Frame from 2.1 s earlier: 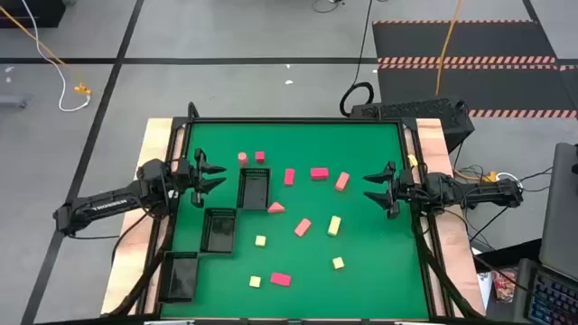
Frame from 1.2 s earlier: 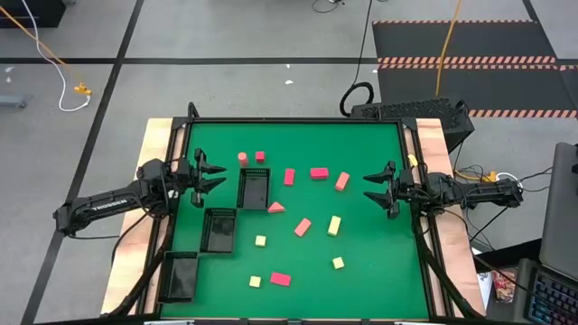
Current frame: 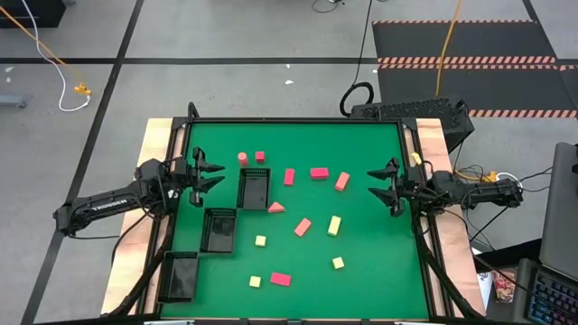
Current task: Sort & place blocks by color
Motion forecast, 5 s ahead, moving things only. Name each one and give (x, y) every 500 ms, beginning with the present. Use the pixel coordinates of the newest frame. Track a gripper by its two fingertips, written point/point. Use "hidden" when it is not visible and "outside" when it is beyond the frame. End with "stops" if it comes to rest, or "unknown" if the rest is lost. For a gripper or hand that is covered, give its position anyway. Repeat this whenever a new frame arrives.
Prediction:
pink cylinder block: (243, 159) (243, 159) (243, 159) hidden hidden hidden (243, 159) hidden hidden hidden (220, 218)
robot's left gripper: (225, 169)/(225, 178) (226, 171)/(225, 178) (227, 164)/(229, 170) (235, 150)/(244, 158) (231, 148)/(244, 160) (234, 146)/(247, 158) (238, 148)/(250, 159) (243, 151)/(247, 155) (241, 143)/(246, 147) (232, 165)/(235, 169) (222, 207)/(225, 211)
robot's right gripper: (368, 190)/(367, 176) (374, 186)/(373, 171) (371, 179)/(372, 164) (338, 172)/(344, 157) (328, 176)/(335, 160) (328, 176)/(335, 160) (327, 168)/(336, 153) (327, 167)/(336, 152) (328, 166)/(337, 150) (328, 164)/(337, 149) (326, 170)/(334, 155)

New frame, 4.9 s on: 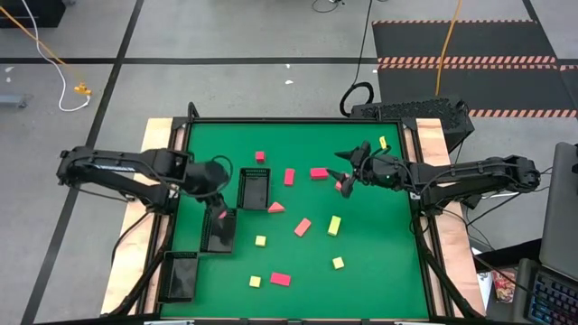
pink cylinder block: (221, 214) (216, 230) (215, 234) (213, 236) (221, 240) stops
red rectangular block: (319, 173) (319, 173) (319, 173) (319, 173) (319, 173) (311, 173) (297, 173) (271, 181) (253, 190) (252, 197) (252, 199)
robot's left gripper: (223, 202)/(226, 207) (221, 220)/(224, 225) (222, 221)/(225, 228) (224, 197)/(232, 217) (231, 147)/(239, 165) (228, 154)/(235, 170) (229, 157)/(236, 171) (228, 152)/(236, 164) (228, 153)/(235, 165) stops
robot's right gripper: (326, 169)/(334, 154) (326, 171)/(333, 157) (326, 171)/(333, 157) (321, 178)/(326, 162) (316, 180)/(319, 163) (317, 179)/(317, 164) (309, 176)/(309, 170) (267, 185)/(266, 178) (256, 188)/(255, 181) (266, 200)/(264, 179) (273, 212)/(274, 193)

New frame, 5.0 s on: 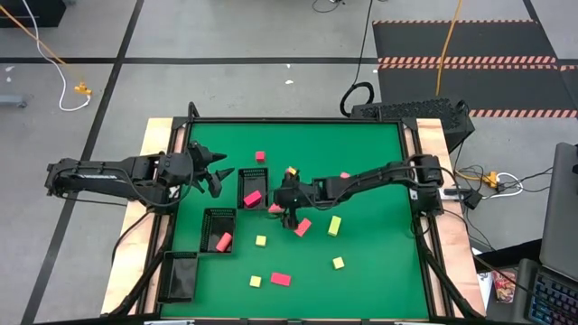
pink triangular block: (275, 208) (275, 208) (276, 208) (277, 198) (277, 188) (272, 182) (270, 186) (260, 185) (236, 194) (214, 221) hidden
robot's left gripper: (228, 156)/(235, 168) (228, 156)/(235, 168) (228, 156)/(235, 168) (229, 159)/(235, 172) (246, 166)/(249, 182) (268, 176)/(271, 193) (274, 177)/(277, 191) (269, 178)/(271, 185) (232, 196)/(235, 201) (211, 223)/(213, 229) (223, 209)/(226, 226)
robot's right gripper: (273, 212)/(274, 193) (273, 213)/(275, 197) (273, 215)/(274, 201) (278, 206)/(278, 205) (284, 187)/(284, 187) (278, 182)/(278, 182) (276, 187)/(276, 187) (279, 188)/(279, 187) (298, 181)/(301, 172) (305, 182)/(308, 172) (306, 198)/(307, 188)

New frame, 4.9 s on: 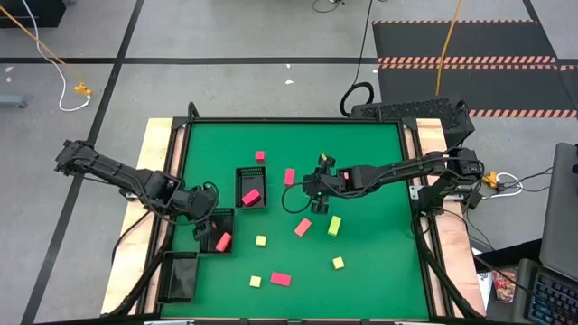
pink rectangular block: (303, 227) (303, 227) (300, 226) (297, 224) (287, 209) (281, 201) (282, 202) (282, 201) (281, 200) (268, 196) (248, 208)
robot's left gripper: (214, 212)/(219, 230) (247, 197)/(246, 213) (251, 191)/(250, 207) (250, 183)/(251, 200) (261, 185)/(262, 204) (276, 198)/(273, 214) (283, 202)/(281, 211) (282, 206)/(282, 208) (281, 203)/(281, 206) (268, 200)/(268, 202) (249, 204)/(249, 207)
robot's right gripper: (308, 189)/(309, 179) (304, 228)/(300, 212) (304, 234)/(299, 217) (301, 234)/(300, 227) (281, 203)/(281, 196) (281, 208)/(280, 201) stops

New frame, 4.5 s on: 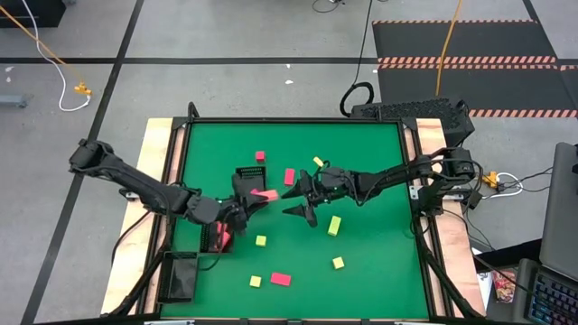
pink rectangular block: (268, 196) (248, 208) (227, 220) (216, 230) (214, 226) stops
robot's left gripper: (268, 200)/(268, 202) (249, 204)/(249, 207) (231, 215)/(231, 219) (217, 226)/(217, 231) (219, 218)/(217, 235) (234, 190)/(238, 206) (232, 180)/(239, 196) stops
robot's right gripper: (282, 211)/(281, 198) (282, 211)/(281, 198) (282, 210)/(281, 197) (283, 210)/(282, 197) (282, 204)/(282, 191) (311, 178)/(316, 166) (333, 189)/(338, 178) (339, 233)/(336, 216) (339, 233)/(327, 218) (342, 230)/(331, 219) (338, 231)/(333, 226)

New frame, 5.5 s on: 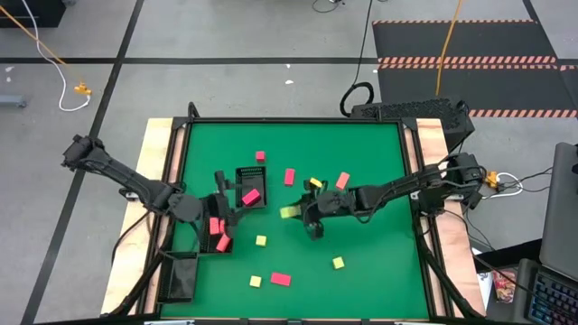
yellow arch block: (290, 212) (283, 209) (278, 206) (278, 205) (269, 207) (235, 239) (197, 267) (188, 266) (177, 271) stops
robot's left gripper: (254, 187)/(257, 207) (268, 198)/(269, 218) (277, 196)/(279, 212) (280, 203)/(280, 209) (270, 196)/(270, 197) (239, 220)/(240, 222) (198, 259)/(197, 261) (179, 251)/(180, 257) (195, 249)/(193, 263) (238, 235)/(235, 247) (258, 232)/(254, 248)
robot's right gripper: (289, 215)/(288, 207) (278, 208)/(278, 200) (278, 213)/(277, 206) (278, 215)/(277, 207) (278, 219)/(277, 202) (288, 224)/(287, 208) (289, 224)/(289, 208) (289, 224)/(289, 208) (290, 225)/(290, 209) (315, 237)/(314, 219) (326, 248)/(328, 231)

